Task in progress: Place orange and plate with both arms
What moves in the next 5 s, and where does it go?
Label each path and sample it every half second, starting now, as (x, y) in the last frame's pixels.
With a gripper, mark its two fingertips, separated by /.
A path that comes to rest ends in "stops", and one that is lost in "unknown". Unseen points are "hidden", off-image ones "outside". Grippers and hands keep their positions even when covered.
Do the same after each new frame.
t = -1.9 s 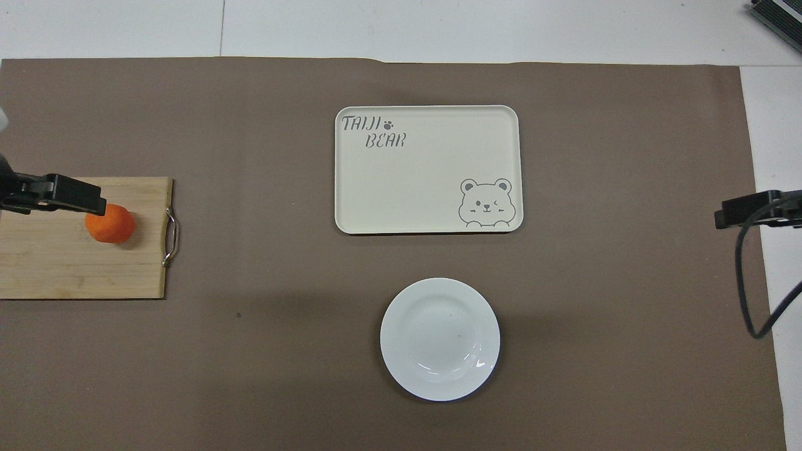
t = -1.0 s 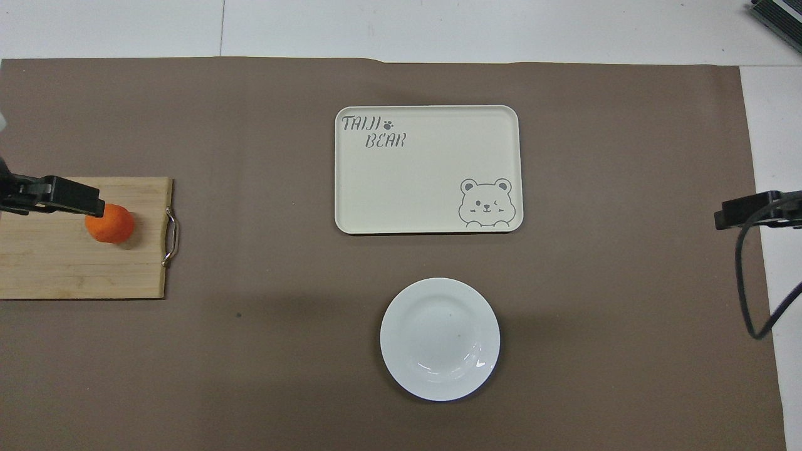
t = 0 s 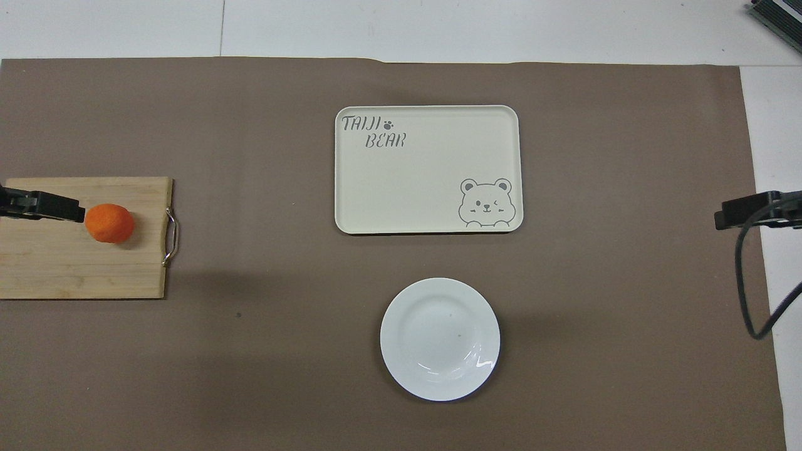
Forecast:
orange: (110, 223) (110, 223) (110, 223) (110, 223) (110, 223) (101, 214) (81, 199) (79, 195) (103, 196) (146, 205) (210, 220)
robot's left gripper: (75, 214)/(15, 210) (97, 214)/(42, 211) (114, 211)/(65, 209) (127, 216)/(80, 214) (131, 226)/(88, 224) (125, 217)/(90, 214) (104, 202)/(66, 201) (114, 198)/(72, 200) (131, 202)/(85, 202) (159, 210)/(110, 210) (240, 226)/(189, 225)

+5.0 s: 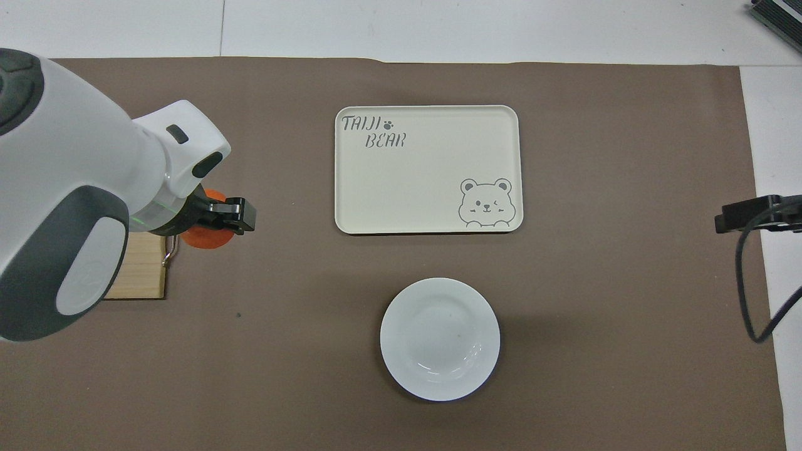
orange: (207, 219) (252, 234) (315, 255) (381, 286) (418, 319) (439, 338) (440, 341) stops
robot's left gripper: (237, 225)/(186, 224) (280, 239)/(230, 237) (348, 256)/(304, 256) (398, 282)/(358, 281) (436, 322)/(398, 322) (457, 337)/(422, 339) (455, 322)/(408, 326) (408, 254)/(358, 266) (310, 202)/(258, 211) (199, 187)/(144, 190) (132, 194)/(68, 192)
robot's right gripper: (794, 224)/(722, 224) (793, 225)/(722, 225) (793, 225)/(722, 225) (794, 225)/(722, 225) (794, 225)/(722, 225) (794, 225)/(722, 225) (793, 226)/(722, 226) (783, 236)/(714, 236) (735, 255)/(680, 268) (594, 264)/(555, 273) (533, 277)/(503, 288)

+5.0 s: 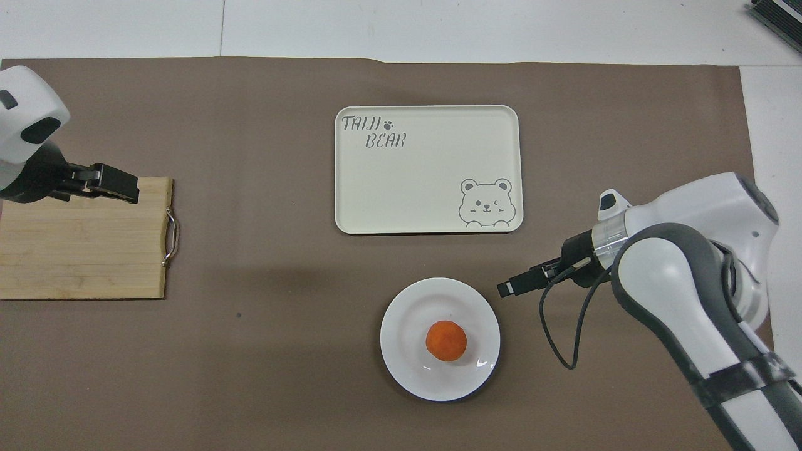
orange: (446, 341) (446, 341) (446, 341) (444, 342) (437, 341) (432, 323) (430, 292) (418, 233) (417, 171) (417, 143) (417, 147)
white plate: (440, 340) (440, 340) (440, 340) (439, 340) (433, 340) (430, 321) (429, 291) (417, 233) (417, 171) (416, 140) (416, 143)
robot's left gripper: (130, 195)/(65, 193) (124, 197)/(58, 195) (116, 196)/(50, 195) (116, 196)/(50, 195) (105, 195)/(36, 194) stops
robot's right gripper: (531, 278)/(501, 290) (502, 300)/(479, 313) (492, 311)/(469, 324) (481, 319)/(470, 326) (472, 324)/(471, 325) (470, 307)/(468, 308) (470, 278)/(468, 279) (459, 229)/(458, 229) (463, 176)/(461, 175) (459, 148)/(457, 147) (456, 157)/(454, 156)

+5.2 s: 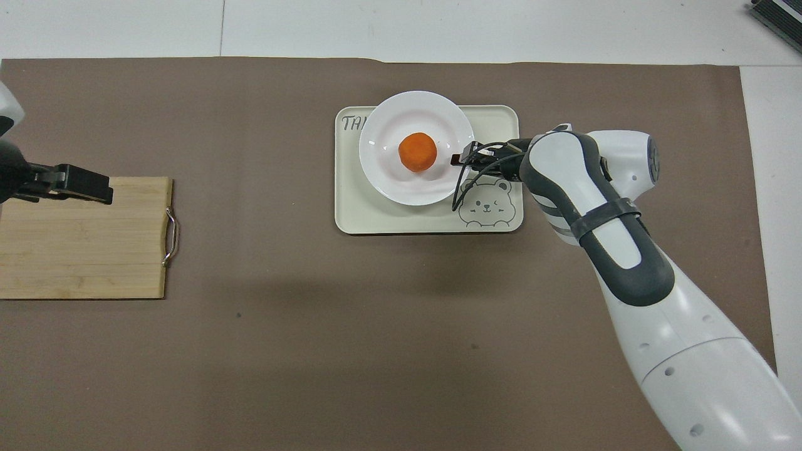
robot's right gripper: (457, 162)/(455, 161) (465, 174)/(460, 172) (508, 169)/(478, 166) (573, 169)/(529, 175) (662, 194)/(610, 199) (742, 223)/(685, 223) outside/(734, 241) outside/(735, 245) outside/(737, 247) outside/(738, 246) outside/(732, 236)

